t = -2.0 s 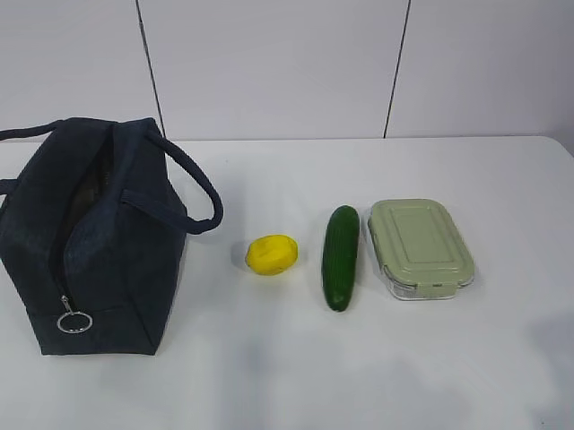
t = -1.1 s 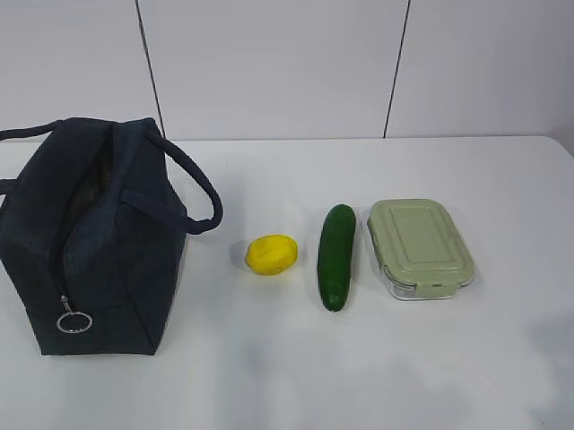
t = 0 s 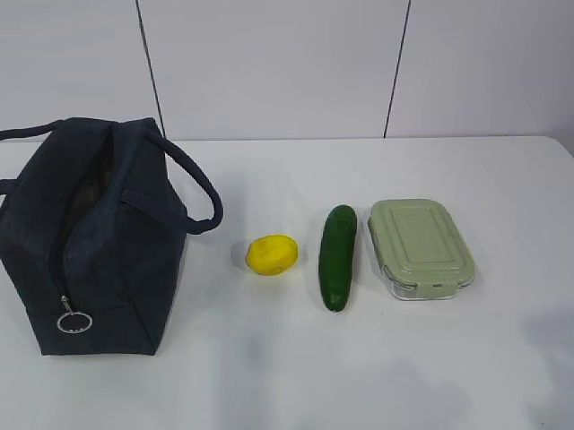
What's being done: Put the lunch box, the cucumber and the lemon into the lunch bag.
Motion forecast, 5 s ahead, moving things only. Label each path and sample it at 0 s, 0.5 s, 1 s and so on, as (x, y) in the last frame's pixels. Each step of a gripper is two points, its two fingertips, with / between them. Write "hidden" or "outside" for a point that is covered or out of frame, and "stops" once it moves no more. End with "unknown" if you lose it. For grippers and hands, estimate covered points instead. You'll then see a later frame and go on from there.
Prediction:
robot's right gripper: outside outside outside outside (549, 216)/outside (539, 211)/(561, 214) (515, 222)/(530, 228) (525, 218)/(537, 230) (514, 225)/(524, 237) (510, 206)/(520, 218) (488, 204)/(499, 214)

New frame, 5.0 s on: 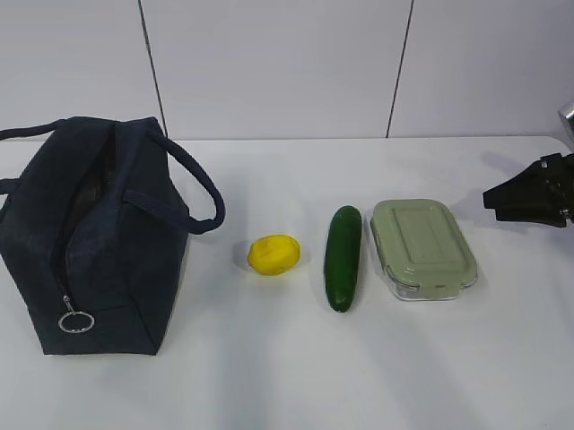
robot's right gripper: (488, 204)/(499, 214) (485, 220)/(496, 233) (483, 218)/(498, 236) (460, 224)/(475, 240) (463, 225)/(480, 240) (462, 225)/(479, 242) (454, 227)/(471, 243) (447, 229)/(464, 246) (443, 234)/(459, 251) (440, 235)/(456, 251) (439, 238)/(455, 255)

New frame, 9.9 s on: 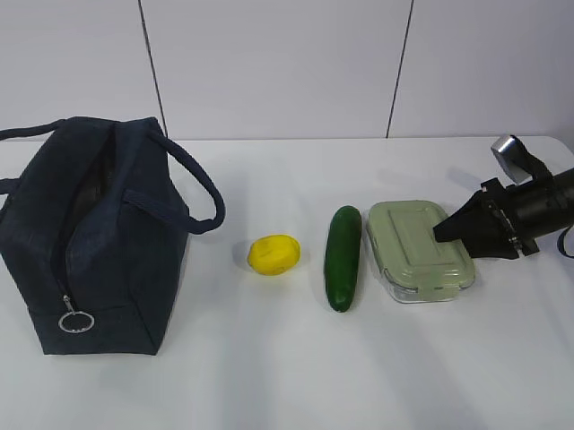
green-lidded glass lunch box: (421, 251) (422, 253) (422, 254) (422, 254) (422, 254) (422, 254) (422, 254) (419, 250) (420, 243) (421, 237) (421, 230)
robot's right gripper: (440, 240)/(454, 254) (441, 243)/(455, 257) (442, 243)/(455, 257) (442, 244)/(455, 257) (442, 243)/(454, 256) (442, 243)/(454, 256) (441, 242)/(454, 255) (441, 240)/(453, 254) (441, 233)/(455, 251) (441, 232)/(454, 250) (442, 227)/(456, 244)

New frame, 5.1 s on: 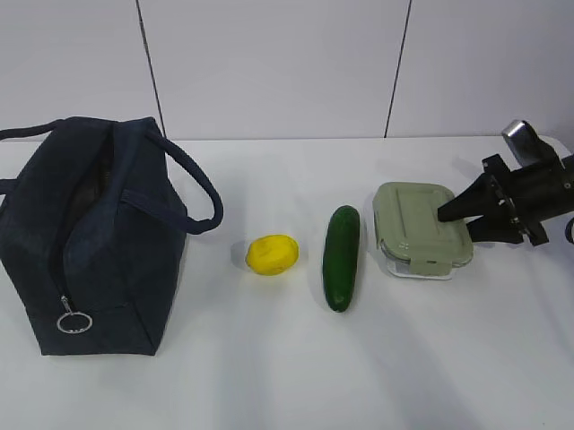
green-lidded glass lunch box: (422, 229) (424, 208) (407, 196) (395, 184) (393, 163) (355, 148) (310, 114) (244, 113) (214, 111) (169, 124) (160, 122)
navy lunch bag: (94, 236) (94, 236) (94, 236) (94, 236) (94, 236) (97, 236) (102, 235) (103, 234) (103, 234) (101, 234) (112, 227)
robot's left gripper: outside outside outside outside outside/(30, 143) (30, 181)/(64, 170) (65, 174)/(69, 173) (72, 172)/(72, 172) (72, 172)/(73, 172) (74, 167)/(74, 167) (91, 156)/(91, 156)
robot's right gripper: (443, 220)/(456, 237) (445, 197)/(457, 214) (440, 179)/(454, 197) (416, 170)/(429, 189) (415, 153)/(428, 172) (371, 149)/(384, 169) (335, 93)/(348, 116) (270, 96)/(286, 122) (247, 90)/(263, 119) (208, 111)/(225, 139) (196, 103)/(213, 131)

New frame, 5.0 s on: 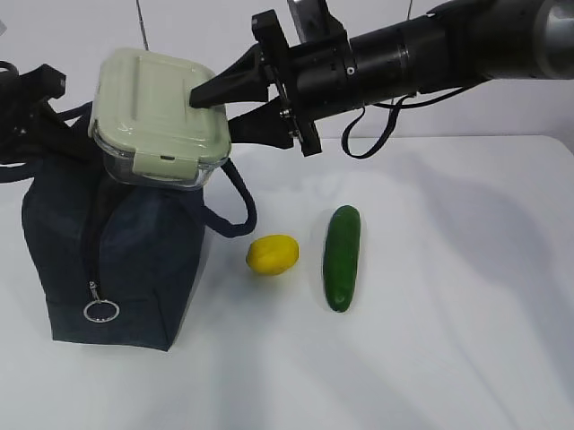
green-lidded glass lunch box: (159, 118) (169, 162) (165, 184) (152, 196) (142, 194) (136, 189) (117, 202) (102, 216) (116, 236) (120, 248) (117, 250)
navy lunch bag: (114, 227) (95, 230) (90, 224) (96, 229) (101, 229) (102, 223) (103, 231) (104, 239) stops
robot's left gripper: (90, 157)/(90, 157) (96, 153)/(96, 153) (100, 151)/(100, 151) (111, 155)/(112, 155) (126, 156)/(126, 156) (126, 155)/(126, 155) (127, 157)/(127, 157) (126, 159)/(126, 159) (116, 168)/(116, 168) (89, 165)/(89, 165) (87, 166)/(87, 166)
robot's right gripper: (196, 102)/(213, 130) (203, 145)/(219, 170) (194, 175)/(212, 196) (174, 180)/(192, 201) (161, 178)/(178, 199) (162, 170)/(179, 192) (128, 191)/(148, 210) (114, 183)/(141, 209) (132, 197)/(157, 220) (188, 195)/(215, 205) (303, 222)/(337, 218)

